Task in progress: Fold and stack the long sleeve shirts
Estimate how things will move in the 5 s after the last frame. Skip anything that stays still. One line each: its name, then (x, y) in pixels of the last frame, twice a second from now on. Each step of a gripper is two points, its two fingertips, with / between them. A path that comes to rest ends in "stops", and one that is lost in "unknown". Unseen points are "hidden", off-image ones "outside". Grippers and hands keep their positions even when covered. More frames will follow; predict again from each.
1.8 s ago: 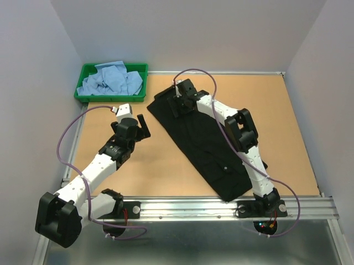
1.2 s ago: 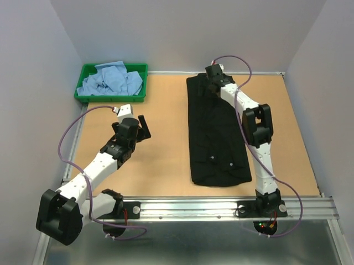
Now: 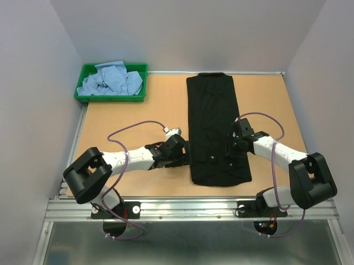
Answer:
black long sleeve shirt: (216, 131) (212, 129) (210, 128) (210, 128) (210, 128) (208, 128) (206, 128) (204, 128) stops
robot's left gripper: (177, 163)/(192, 161) (175, 164)/(189, 162) (178, 167)/(190, 164) (183, 169)/(192, 167) (185, 170)/(190, 169) (181, 168)/(181, 168) (177, 167)/(177, 167) (173, 167)/(173, 167) stops
robot's right gripper: (224, 156)/(231, 157) (213, 152)/(222, 154) (224, 146)/(241, 151) (231, 153)/(247, 161) (229, 161)/(244, 172) (228, 166)/(239, 175) (223, 169)/(230, 176) (223, 170)/(229, 176) (218, 172)/(225, 177) stops

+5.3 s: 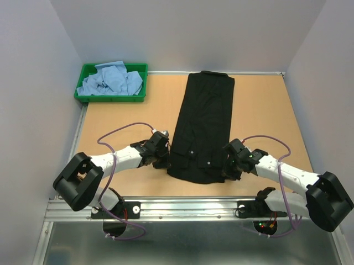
black long sleeve shirt: (202, 129) (203, 126) (205, 121) (206, 113) (206, 108) (207, 106) (207, 104) (206, 108) stops
robot's left gripper: (170, 167)/(170, 167) (171, 168)/(171, 168) (173, 139)/(173, 139) (177, 113)/(177, 113) (180, 107)/(180, 107) (182, 100)/(182, 100) (181, 104)/(184, 103) (176, 100)/(188, 99) (165, 99)/(180, 95) (165, 111)/(179, 107) (171, 110)/(185, 105)
robot's right gripper: (222, 177)/(224, 178) (225, 181)/(225, 181) (226, 160)/(226, 160) (230, 130)/(230, 130) (229, 122)/(229, 122) (229, 120)/(229, 120) (228, 120)/(229, 121) (226, 104)/(238, 107) (223, 121)/(237, 122) (221, 123)/(234, 125) (221, 122)/(233, 127)

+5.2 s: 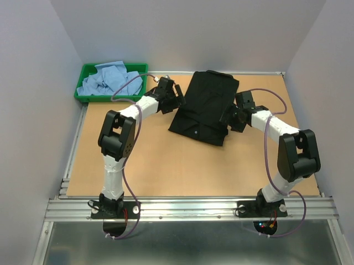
robot's left gripper: (173, 110)/(186, 105) (175, 113)/(186, 108) (176, 114)/(185, 110) (181, 111)/(184, 110) (183, 111)/(183, 111) (182, 104)/(182, 104) (184, 91)/(184, 91) (186, 95)/(186, 95) (175, 98)/(187, 95) (181, 99)/(189, 97) (180, 115)/(188, 113)
robot's right gripper: (220, 123)/(232, 129) (219, 123)/(229, 129) (219, 127)/(229, 133) (220, 127)/(227, 132) (223, 130)/(223, 130) (226, 116)/(226, 116) stops

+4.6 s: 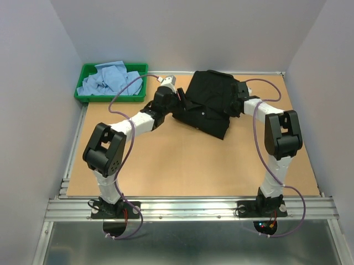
black long sleeve shirt: (208, 104) (208, 104) (208, 104) (208, 104) (210, 103) (209, 104) (206, 106) (206, 107) (205, 108) (199, 114) (198, 114)
robot's left gripper: (182, 104)/(191, 103) (180, 117)/(187, 115) (177, 120)/(185, 117) (193, 111)/(201, 110) (197, 117)/(204, 116) (195, 118)/(204, 117) (193, 120)/(202, 120) (192, 122)/(201, 122) (191, 124)/(201, 123) (185, 131)/(195, 131) (185, 132)/(195, 132)
robot's right gripper: (228, 114)/(228, 114) (228, 115)/(228, 115) (228, 114)/(229, 114) (229, 108)/(229, 108) (230, 108)/(230, 108) (221, 97)/(228, 99) (203, 120)/(206, 120) (213, 114)/(217, 115) (223, 96)/(228, 97) (201, 124)/(206, 126) (199, 116)/(204, 117)

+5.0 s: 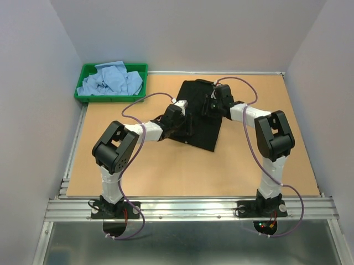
robot's left gripper: (185, 132)/(195, 132) (183, 133)/(194, 134) (171, 111)/(183, 109) (169, 120)/(181, 117) (175, 117)/(178, 116) (185, 102)/(185, 102) (177, 99)/(190, 95) (168, 109)/(173, 107) (168, 126)/(172, 125) (161, 126)/(173, 122) (161, 133)/(171, 129)
robot's right gripper: (198, 113)/(204, 114) (198, 95)/(205, 96) (200, 117)/(205, 118) (200, 137)/(205, 138) (200, 137)/(205, 138) (200, 137)/(205, 138) (200, 126)/(208, 127) (188, 100)/(196, 101) (186, 111)/(191, 113) (189, 106)/(195, 107) (178, 127)/(182, 129)

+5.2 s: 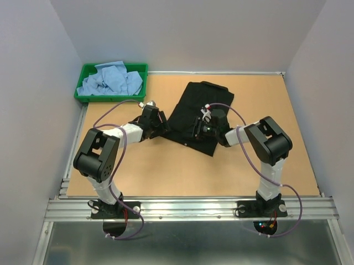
black long sleeve shirt: (199, 118) (200, 119) (202, 119) (206, 118) (208, 117) (208, 117) (205, 119) (198, 124) stops
robot's left gripper: (160, 134)/(171, 129) (167, 122)/(175, 119) (178, 131)/(183, 129) (172, 130)/(184, 128) (181, 95)/(192, 97) (192, 101)/(202, 104) (184, 112)/(194, 113) (176, 147)/(188, 148) (176, 134)/(190, 134) (186, 139)/(195, 139) (191, 140)/(194, 140)
robot's right gripper: (182, 136)/(186, 138) (187, 137)/(192, 138) (189, 130)/(194, 133) (204, 124)/(210, 127) (215, 132)/(219, 134) (218, 144)/(220, 144) (233, 140)/(235, 140) (231, 110)/(233, 110) (231, 109)/(238, 111) (231, 140)/(238, 144) (229, 144)/(235, 147)

